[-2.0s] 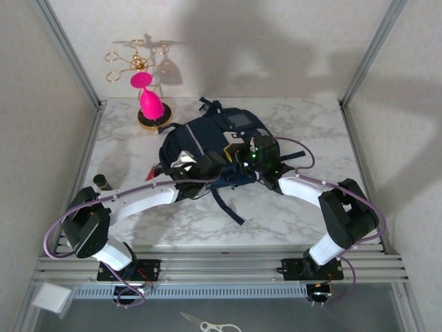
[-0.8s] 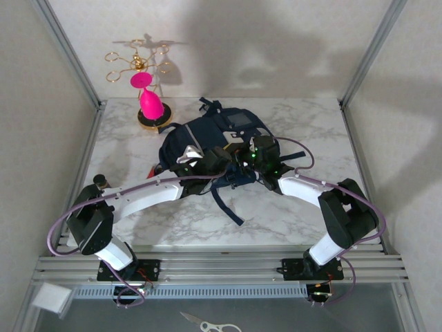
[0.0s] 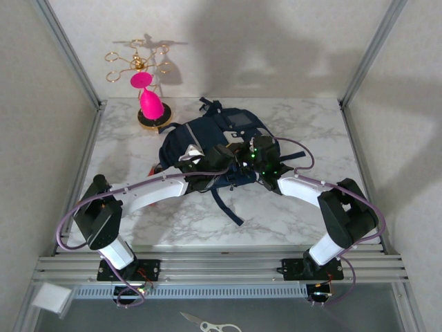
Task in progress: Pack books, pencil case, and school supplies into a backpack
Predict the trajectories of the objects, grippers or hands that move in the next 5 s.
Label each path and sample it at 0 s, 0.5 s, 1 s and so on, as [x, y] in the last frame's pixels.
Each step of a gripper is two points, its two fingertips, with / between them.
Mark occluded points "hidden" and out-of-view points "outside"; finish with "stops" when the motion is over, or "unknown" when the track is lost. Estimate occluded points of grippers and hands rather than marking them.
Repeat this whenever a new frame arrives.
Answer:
navy blue backpack: [217, 148] [217, 148] [223, 151] [227, 152] [227, 151] [242, 148] [246, 148] stops
left gripper: [234, 160]/[235, 163] [230, 160]/[231, 163] [213, 160]/[215, 163] [210, 161]/[211, 164] [210, 161]/[212, 164] [206, 160]/[208, 164] [221, 162]/[223, 168] [240, 164]/[244, 172] [256, 167]/[259, 174] [256, 168]/[258, 172] [239, 164]/[241, 171]
right gripper: [225, 149]/[231, 160] [225, 149]/[231, 160] [234, 149]/[242, 163] [229, 153]/[238, 168] [218, 157]/[224, 170] [242, 159]/[248, 170] [250, 159]/[257, 170] [254, 159]/[261, 170] [258, 159]/[264, 171] stops

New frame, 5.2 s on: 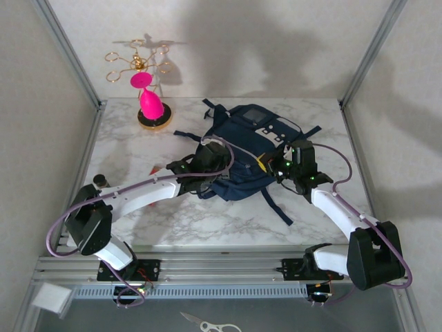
navy blue backpack: [247, 149] [247, 149] [249, 149] [250, 149] [252, 151] [255, 152] [256, 152] [258, 152] [260, 153] [262, 153] [264, 153]
left gripper: [229, 162]/[231, 169] [250, 165]/[253, 174] [258, 168]/[261, 174] [254, 169]/[256, 173] [233, 165]/[234, 170] [234, 160]/[234, 172] [242, 163]/[241, 173] [238, 162]/[236, 172] [248, 164]/[245, 174] [258, 164]/[254, 173] [256, 162]/[253, 170]
right gripper: [258, 160]/[264, 171] [258, 159]/[264, 171] [260, 158]/[266, 170] [262, 156]/[268, 168] [263, 157]/[271, 171] [264, 153]/[273, 172] [256, 158]/[262, 172] [261, 157]/[267, 170] [265, 155]/[272, 168] [268, 154]/[275, 167] [271, 153]/[278, 166]

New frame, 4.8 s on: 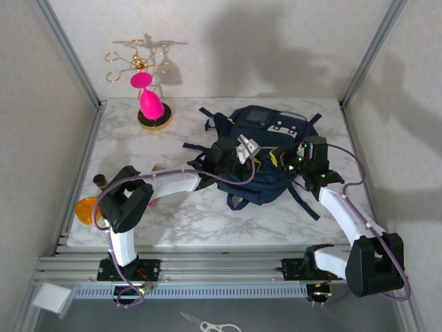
navy blue backpack: [264, 153] [264, 153] [265, 153] [267, 154] [266, 154] [259, 154] [251, 153] stops
flat red stationery pack: [153, 186] [153, 186] [153, 186] [153, 186] [153, 186] [153, 186] [153, 186] [153, 186] [153, 186] [157, 186] [170, 188]
left gripper: [261, 163]/[258, 171] [249, 161]/[246, 168] [244, 161]/[241, 167] [247, 162]/[245, 168] [244, 161]/[242, 167] [234, 158]/[233, 164] [225, 155]/[224, 161] [194, 153]/[195, 160] [165, 154]/[164, 165] [164, 167]/[155, 187] [169, 175]/[177, 185]
right gripper: [270, 153]/[276, 166] [273, 153]/[280, 166] [270, 150]/[277, 167] [257, 144]/[264, 167] [250, 145]/[256, 160] [252, 145]/[259, 158] [254, 145]/[262, 157] [249, 152]/[252, 163] [241, 159]/[239, 170] [228, 163]/[226, 174] [212, 164]/[211, 175]

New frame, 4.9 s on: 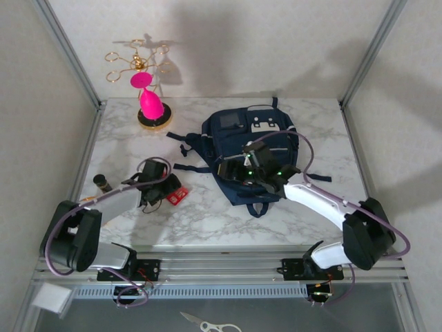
navy blue backpack: [250, 153] [250, 153] [250, 153] [250, 153] [250, 153] [250, 153] [250, 153] [250, 153] [254, 156] [259, 162] [258, 162]
flat red stationery pack: [170, 188] [173, 187] [175, 186] [176, 185] [205, 171] [273, 137] [296, 156] [285, 168] [279, 167] [277, 153] [272, 149]
left gripper: [171, 176]/[180, 186] [162, 173]/[166, 179] [163, 173]/[166, 179] [163, 173]/[167, 180] [187, 168]/[188, 176] [244, 156]/[240, 167] [255, 167]/[249, 180] [256, 153]/[252, 160] [263, 147]/[260, 151] [271, 148]/[269, 152] [273, 146]/[271, 154]
right gripper: [221, 164]/[219, 174] [178, 167]/[181, 179] [179, 171]/[181, 182] [179, 175]/[182, 184] [208, 167]/[210, 174] [278, 142]/[280, 147] [301, 162]/[305, 167] [290, 173]/[295, 179] [283, 171]/[288, 178] [279, 158]/[284, 166] [282, 154]/[287, 165]

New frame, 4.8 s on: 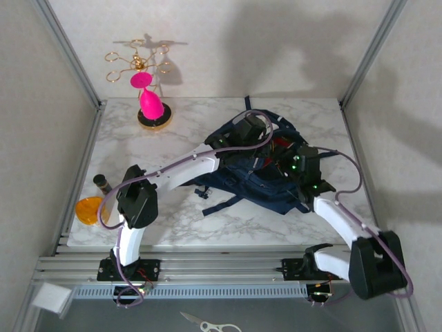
navy blue backpack: [258, 162] [258, 162] [259, 162] [261, 159] [265, 155] [265, 155] [265, 154] [263, 151] [258, 150] [250, 151] [242, 151]
left gripper: [269, 145]/[267, 149] [280, 149]/[278, 161] [242, 139]/[245, 150] [244, 147]/[245, 158] [252, 149]/[240, 167] [251, 149]/[240, 167] [251, 149]/[239, 166] [246, 145]/[235, 164] [239, 145]/[228, 163] [229, 149]/[221, 165] [219, 152]/[213, 166]
right gripper: [274, 156]/[279, 166] [294, 152]/[300, 164] [268, 165]/[274, 180] [250, 174]/[251, 184] [248, 173]/[250, 184] [248, 173]/[251, 183] [250, 177]/[252, 183] [256, 178]/[258, 183] [259, 175]/[261, 181] [259, 171]/[261, 177] [260, 167]/[261, 173]

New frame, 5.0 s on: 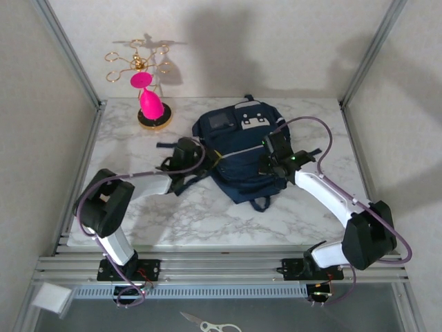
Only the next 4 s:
navy blue backpack: [242, 151] [234, 148] [230, 147] [222, 145] stops
left gripper: [219, 152]/[213, 166] [218, 150]/[208, 171] [221, 154]/[210, 177] [207, 152]/[194, 177] [201, 150]/[188, 174] [198, 148]/[185, 172] [199, 149]/[185, 172] [173, 131]/[180, 147] [116, 170]/[149, 157]
right gripper: [260, 167]/[261, 173] [254, 167]/[255, 173] [253, 167]/[254, 173] [257, 158]/[258, 165] [242, 160]/[245, 170] [235, 158]/[240, 170] [242, 149]/[244, 160] [290, 138]/[287, 152] [303, 160]/[299, 172]

